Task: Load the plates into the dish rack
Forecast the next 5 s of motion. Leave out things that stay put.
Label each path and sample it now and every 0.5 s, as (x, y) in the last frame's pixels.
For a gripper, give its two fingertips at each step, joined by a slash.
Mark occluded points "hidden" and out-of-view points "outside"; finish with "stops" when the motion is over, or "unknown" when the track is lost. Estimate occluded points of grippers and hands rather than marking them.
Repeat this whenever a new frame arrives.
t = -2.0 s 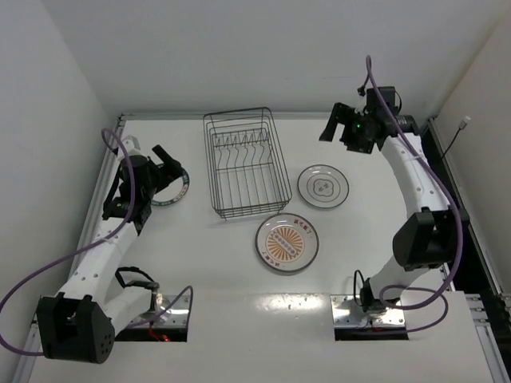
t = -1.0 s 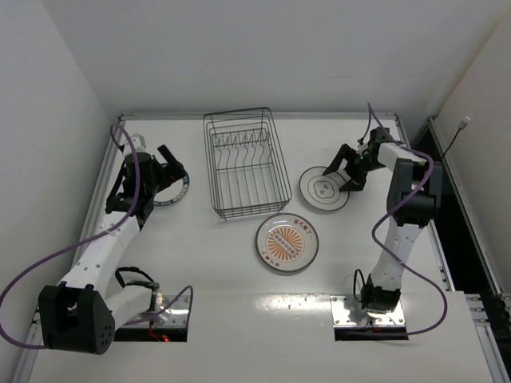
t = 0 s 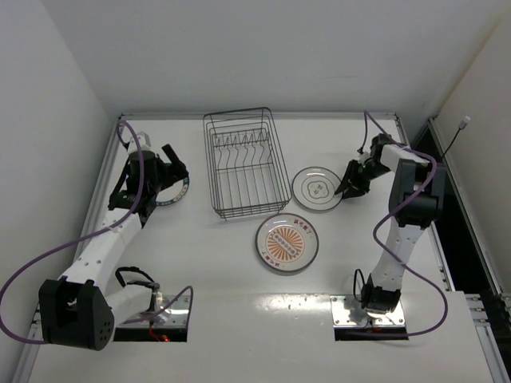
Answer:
white plate with black line pattern: (317, 188) (312, 188) (315, 183) (317, 152) (287, 100) (275, 125) (271, 124) (272, 125) stops
robot's left gripper: (161, 176)/(185, 164) (161, 176)/(185, 165) (159, 175)/(183, 163) (157, 178)/(181, 166) (154, 181)/(179, 169) (153, 183)/(178, 172) (150, 182)/(176, 172) (149, 182)/(175, 171) (147, 182)/(174, 171) stops
robot's right gripper: (337, 194)/(340, 196) (333, 194)/(339, 199) (331, 194)/(331, 194) (349, 144)/(349, 144) (301, 113)/(301, 113) (292, 125)/(292, 125) (286, 123)/(286, 123) stops

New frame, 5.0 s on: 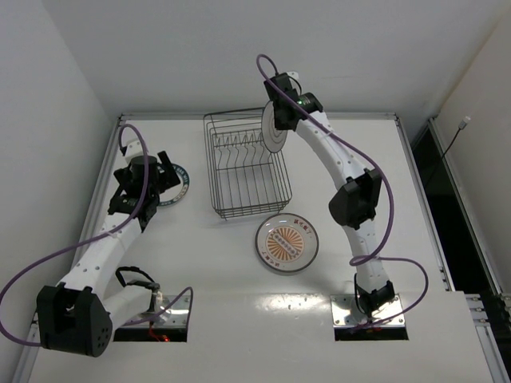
white plate with black line pattern: (275, 126) (267, 136) stops
orange sunburst plate: (287, 242) (287, 242) (287, 242) (287, 242) (288, 242) (303, 212) (318, 123) (276, 115) (263, 132) (263, 127) (260, 131)
robot's left gripper: (144, 183)/(171, 172) (144, 181)/(171, 170) (148, 182)/(174, 171) (157, 182)/(183, 171) (159, 180)/(185, 170) (157, 180)/(183, 170) (157, 180)/(183, 169) (156, 182)/(182, 170) (158, 187)/(185, 177) stops
robot's right gripper: (287, 124)/(287, 124) (272, 136)/(275, 136) (334, 160)/(348, 163) (314, 231)/(324, 238) (307, 246)/(307, 246) (328, 231)/(328, 231) (348, 120)/(348, 121) (286, 128)/(286, 128) (275, 131)/(275, 131) (281, 117)/(281, 117) (272, 127)/(272, 127)

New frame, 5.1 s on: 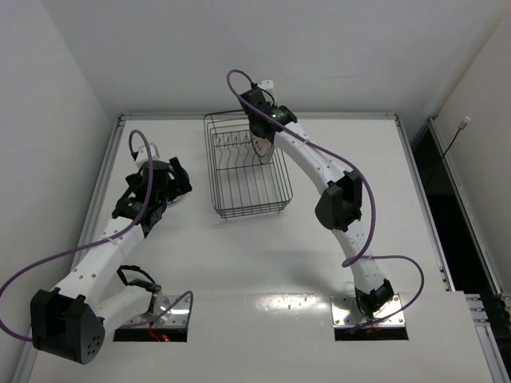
white plate with teal rim: (164, 184) (164, 184) (164, 184) (164, 184) (165, 178) (170, 161) (201, 143) (244, 186) stops
robot's left gripper: (158, 189)/(185, 179) (154, 189)/(181, 179) (144, 201)/(166, 182) (152, 221)/(157, 197) (163, 190)/(163, 186) (154, 166)/(154, 166) (188, 144)/(188, 144) (220, 153)/(220, 153) (226, 164)/(232, 157) (221, 149)/(240, 142) (215, 156)/(234, 150)
robot's right gripper: (271, 127)/(271, 127) (263, 139)/(265, 139) (253, 138)/(266, 139) (267, 132)/(284, 132) (281, 131)/(299, 132) (281, 124)/(296, 127) (269, 120)/(276, 126) (266, 135)/(273, 142) (269, 147)/(280, 154) (269, 158)/(281, 161) (273, 180)/(286, 182)

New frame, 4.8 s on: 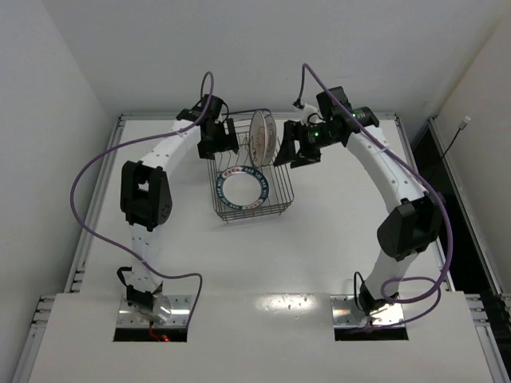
orange sunburst plate: (258, 139) (258, 139) (256, 136) (253, 133) stops
white plate with teal rim: (242, 188) (242, 188) (242, 185) (240, 180) (241, 180) (238, 178) (234, 176) (227, 176) (231, 158) (250, 110) (254, 120)
wire dish rack: (248, 165) (248, 165) (246, 162) (245, 159) (245, 158) (243, 157) stops
robot's left gripper: (219, 156)/(238, 151) (201, 161)/(222, 153) (198, 181)/(219, 174) (195, 191)/(219, 184) (189, 190)/(215, 183) (186, 190)/(213, 184) (178, 190)/(205, 183) (179, 191)/(206, 185) (176, 193)/(204, 188) (174, 192)/(201, 186) (166, 198)/(194, 191)
robot's right gripper: (275, 164)/(288, 166) (259, 188)/(273, 189) (253, 186)/(267, 189) (254, 191)/(261, 193) (254, 190)/(267, 193) (251, 193)/(256, 194) (251, 190)/(254, 191) (250, 176)/(250, 176) (249, 166)/(249, 166) (272, 101)/(272, 101) (267, 112)/(267, 112)

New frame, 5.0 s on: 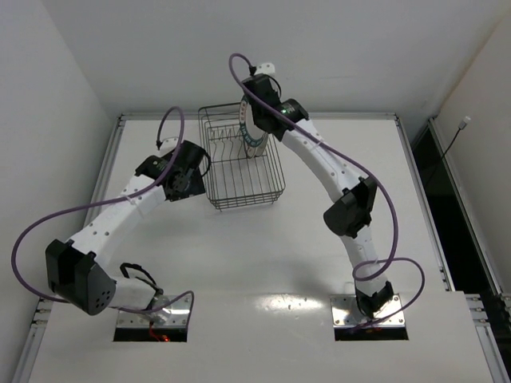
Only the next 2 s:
white plate with teal rim: (254, 120) hidden hidden (247, 133) (246, 133)
robot's left gripper: (166, 198)/(194, 191) (163, 205)/(193, 199) (162, 201)/(194, 203) (159, 193)/(193, 195) (154, 188)/(187, 182)
robot's right gripper: (267, 112)/(267, 112) (255, 113)/(255, 113) (246, 126)/(248, 126) (238, 129)/(266, 128) (273, 140)/(304, 138)

